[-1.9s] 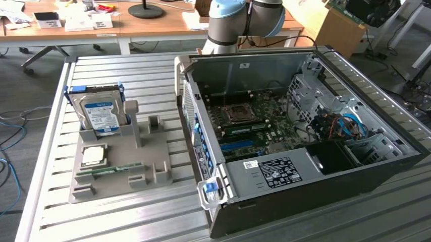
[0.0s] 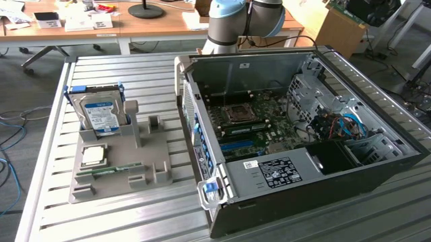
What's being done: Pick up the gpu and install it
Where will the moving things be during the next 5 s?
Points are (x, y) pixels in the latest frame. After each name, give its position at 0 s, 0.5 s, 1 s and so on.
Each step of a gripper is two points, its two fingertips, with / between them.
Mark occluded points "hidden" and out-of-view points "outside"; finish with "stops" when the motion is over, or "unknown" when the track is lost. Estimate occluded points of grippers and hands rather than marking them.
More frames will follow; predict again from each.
green graphics card with metal bracket: (360, 2) (360, 2) (360, 2) (359, 3) (359, 3) (357, 4) (355, 6) (351, 9) (349, 11) (349, 11) (345, 14)
gripper: outside outside outside outside outside/(372, 1) outside/(372, 3) (364, 3)/(370, 8) (362, 8)/(368, 12) (361, 9)/(367, 14) (361, 9)/(367, 14) (357, 14)/(363, 18)

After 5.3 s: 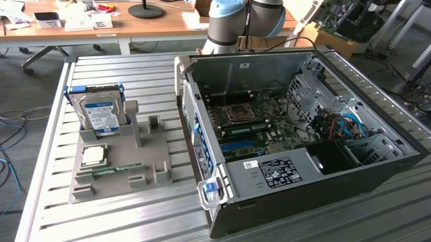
green graphics card with metal bracket: (342, 17) (337, 21) (334, 24) (334, 25) (331, 27) (327, 30) (323, 35) (319, 39) (316, 43) (312, 47) (309, 51)
gripper: (354, 17)/(360, 21) (350, 22)/(356, 27) (347, 26)/(352, 31) (347, 26)/(352, 31) (343, 28)/(349, 33) (339, 31)/(344, 36) (335, 36)/(339, 41) (331, 40)/(335, 45) (328, 45)/(332, 50) (325, 49)/(329, 54) (322, 53)/(326, 58)

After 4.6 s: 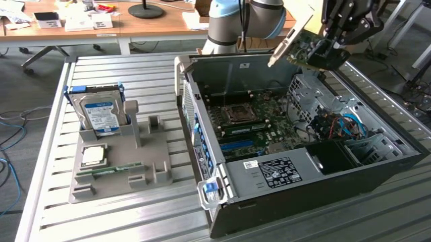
green graphics card with metal bracket: (312, 48) (309, 52) (306, 56) (303, 60) (300, 64) (299, 66) (298, 67) (294, 71) (291, 75) (288, 78) (286, 80)
gripper: (324, 50)/(329, 55) (321, 54)/(325, 59) (318, 58)/(322, 63) (315, 62)/(320, 67) (313, 66)/(317, 71) (311, 68)/(315, 73) (311, 69)/(315, 74) (307, 72)/(311, 78) (304, 76)/(308, 82) (302, 79)/(305, 85) (299, 83)/(303, 88)

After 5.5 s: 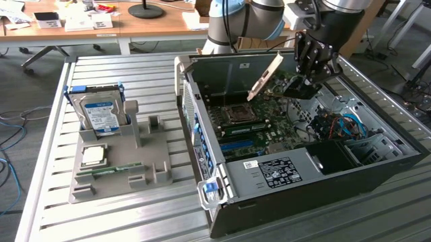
green graphics card with metal bracket: (284, 82) (280, 85) (276, 89) (272, 93) (270, 95) (268, 97) (266, 100) (264, 102) (263, 103) (261, 104) (259, 106)
gripper: (298, 83)/(302, 89) (294, 86)/(298, 91) (291, 89)/(295, 95) (287, 92)/(291, 98) (286, 95)/(289, 101) (284, 96)/(287, 102) (281, 99)/(284, 104) (279, 101)/(282, 107) (279, 102)/(282, 107) (276, 103)/(279, 108) (275, 105)/(278, 110)

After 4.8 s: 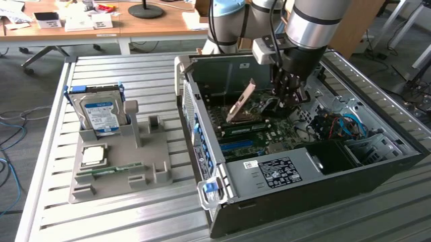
green graphics card with metal bracket: (259, 106) (258, 107) (256, 109) (254, 111) (253, 113) (251, 115) (249, 117) (248, 118) stops
gripper: (275, 104)/(278, 110) (274, 105)/(277, 111) (271, 107)/(274, 112) (269, 108)/(272, 114) (267, 110)/(270, 116) (265, 112)/(269, 118) (264, 113)/(267, 119) (263, 114)/(266, 120) stops

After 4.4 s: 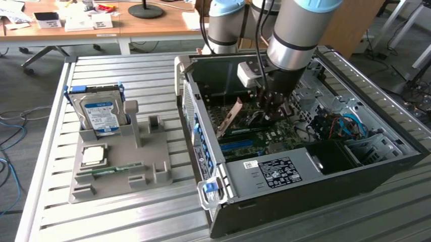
green graphics card with metal bracket: (246, 120) (245, 120) (244, 120) (243, 121) (242, 123) (241, 124) (241, 126) stops
gripper: (261, 116)/(264, 121) (261, 116)/(264, 122) (259, 117)/(262, 122) (257, 118)/(260, 124) (255, 120)/(258, 126) (254, 122)/(257, 127) (253, 124)/(256, 129) stops

